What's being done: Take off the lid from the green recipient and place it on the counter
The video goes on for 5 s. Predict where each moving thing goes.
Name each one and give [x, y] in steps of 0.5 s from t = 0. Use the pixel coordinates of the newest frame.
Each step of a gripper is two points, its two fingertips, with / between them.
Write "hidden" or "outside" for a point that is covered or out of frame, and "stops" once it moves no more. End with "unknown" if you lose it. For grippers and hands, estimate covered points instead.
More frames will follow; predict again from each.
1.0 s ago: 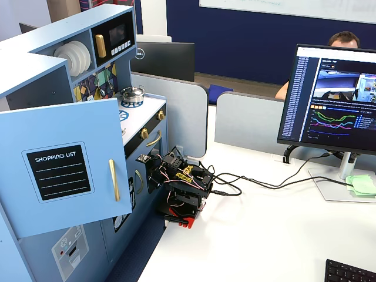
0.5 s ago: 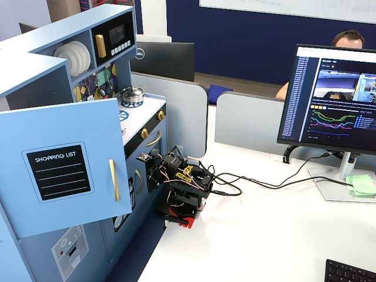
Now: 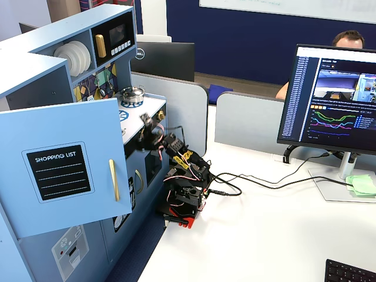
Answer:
green lid: hidden hidden hidden hidden hidden [102, 95] [108, 104] [115, 114] [119, 118] stops
black robot gripper: [123, 151]/[125, 147] [113, 128]/[116, 123] [105, 120]/[109, 112] [102, 120]/[106, 112] [102, 118]/[104, 115] [106, 102]/[109, 99] [111, 109]/[114, 107] [116, 117]/[118, 114] [125, 139]/[128, 136] [137, 170]/[140, 166] [147, 194]/[150, 190]

